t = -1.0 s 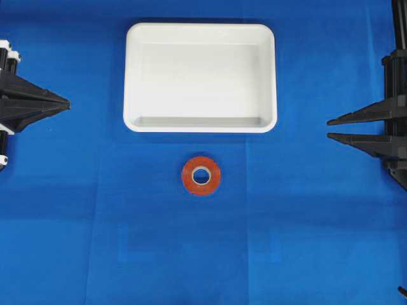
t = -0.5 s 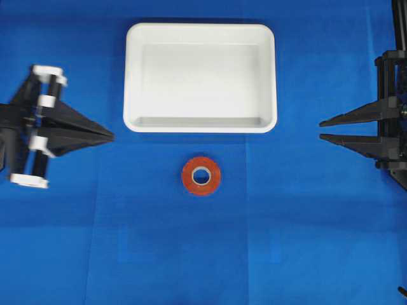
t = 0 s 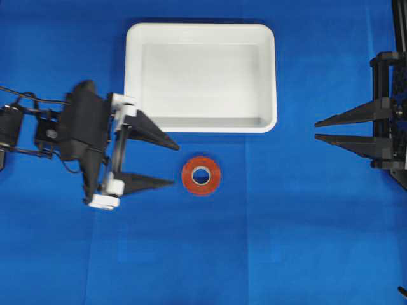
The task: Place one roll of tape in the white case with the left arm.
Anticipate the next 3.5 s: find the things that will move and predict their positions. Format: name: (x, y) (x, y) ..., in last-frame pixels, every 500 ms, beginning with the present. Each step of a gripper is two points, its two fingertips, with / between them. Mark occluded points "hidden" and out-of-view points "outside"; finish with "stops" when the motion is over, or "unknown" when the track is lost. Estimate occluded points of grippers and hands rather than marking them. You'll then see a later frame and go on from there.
orange tape roll: (201, 175) (201, 175) (201, 175) (200, 160) (197, 119) (195, 87) stops
left gripper: (179, 148)/(174, 182) (188, 150)/(185, 191) (198, 153)/(196, 199) (202, 139)/(201, 188) (197, 99)/(197, 145) (193, 65)/(194, 109) (191, 60)/(195, 102) (190, 55)/(196, 96)
right gripper: (315, 125)/(315, 137) (311, 126)/(311, 138) (308, 128)/(308, 140) (306, 130)/(306, 141) (305, 130)/(305, 141) stops

